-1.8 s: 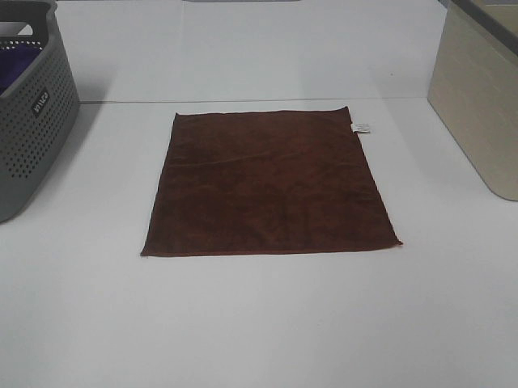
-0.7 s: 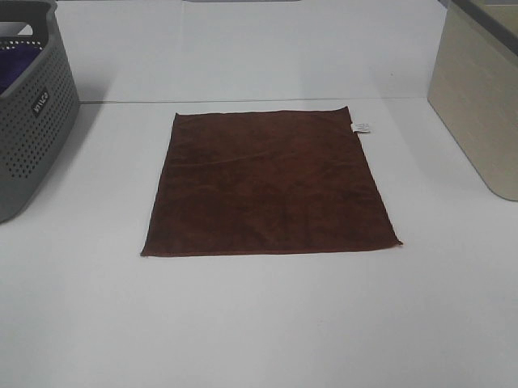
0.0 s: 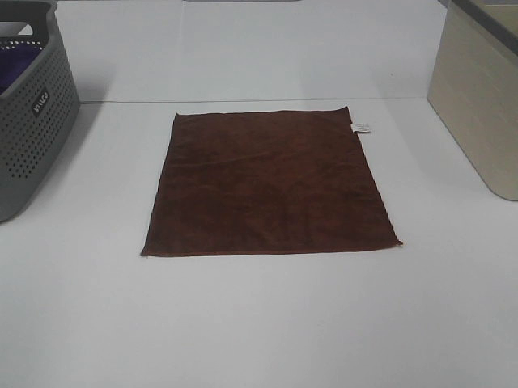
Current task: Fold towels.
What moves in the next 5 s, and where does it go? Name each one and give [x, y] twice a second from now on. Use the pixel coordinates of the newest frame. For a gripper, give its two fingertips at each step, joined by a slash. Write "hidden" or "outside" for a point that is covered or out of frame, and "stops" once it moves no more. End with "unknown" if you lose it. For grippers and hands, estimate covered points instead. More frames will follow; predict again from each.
left gripper: outside outside outside outside outside outside outside [63, 212]/[18, 244] [101, 204]/[61, 236] [139, 197]/[105, 228] [168, 195]/[140, 223]
right gripper: outside outside outside outside outside outside outside [449, 180]/[508, 197] [426, 185]/[476, 204] [403, 190]/[443, 211] [384, 197]/[414, 217]

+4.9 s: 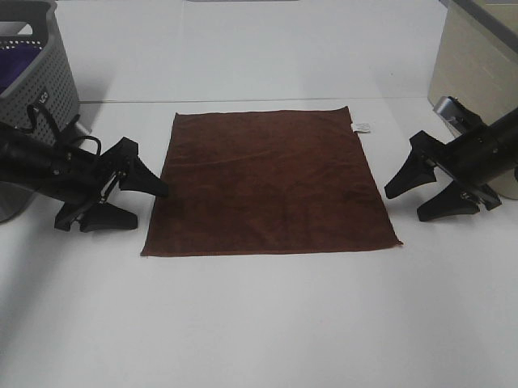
brown towel: [268, 184] [266, 187] [265, 190] [262, 200] [258, 222] [257, 180] [257, 163] [257, 169] stops
left gripper: [168, 192]/[137, 222] [170, 206]/[149, 226] [172, 219]/[162, 230] [169, 238]/[166, 242] [155, 266]/[152, 271] [164, 158]/[161, 162] [175, 134]/[171, 138] [182, 146]/[173, 152] [186, 142]/[154, 162] [168, 144]/[133, 168] [178, 160]/[157, 173]
right gripper: [387, 194]/[419, 216] [377, 206]/[399, 221] [368, 218]/[379, 226] [365, 233]/[368, 237] [373, 254]/[376, 259] [362, 153]/[365, 158] [349, 127]/[353, 132] [345, 141]/[354, 148] [342, 139]/[372, 159] [352, 152]/[386, 171] [352, 152]/[386, 171]

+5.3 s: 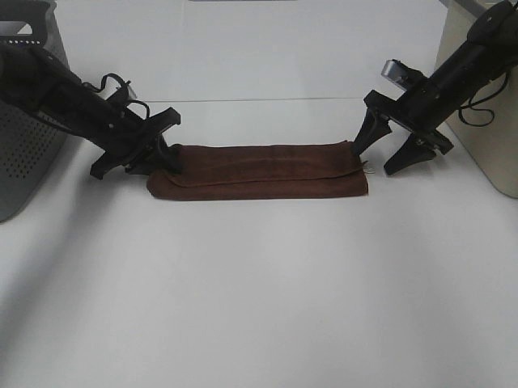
brown towel: [259, 171] [245, 166] [228, 156] [255, 159] [260, 162] [262, 163] [262, 163] [262, 163] [267, 163] [277, 162] [279, 162]
left gripper: [180, 169]/[174, 171] [170, 147]/[166, 150] [183, 106]/[178, 109] [261, 126]/[256, 129] [299, 105]/[278, 123] [302, 95]/[269, 121] [242, 113]/[205, 129] [196, 128]/[157, 138] [185, 133]/[145, 143] [185, 135]/[145, 145] [178, 123]/[137, 131]
right gripper: [352, 152]/[386, 171] [352, 153]/[386, 171] [352, 152]/[386, 170] [349, 150]/[382, 169] [344, 144]/[377, 166] [319, 135]/[352, 159] [254, 120]/[288, 142] [218, 118]/[254, 137] [252, 134]/[287, 150] [292, 138]/[325, 154] [305, 141]/[338, 154]

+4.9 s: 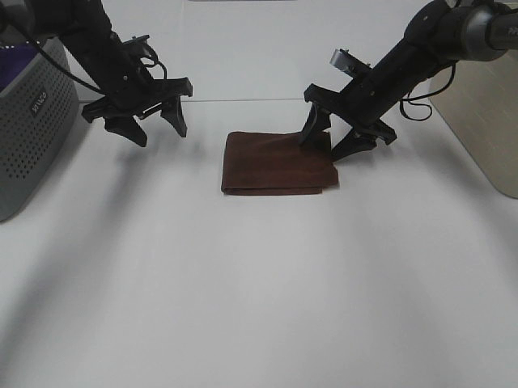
left gripper: [185, 135]/[145, 145] [162, 88]/[117, 95] [142, 48]/[93, 52] outside outside outside outside outside outside outside outside
right gripper: [301, 145]/[333, 158] [316, 130]/[352, 143] [329, 118]/[368, 129] outside outside outside outside outside outside outside outside

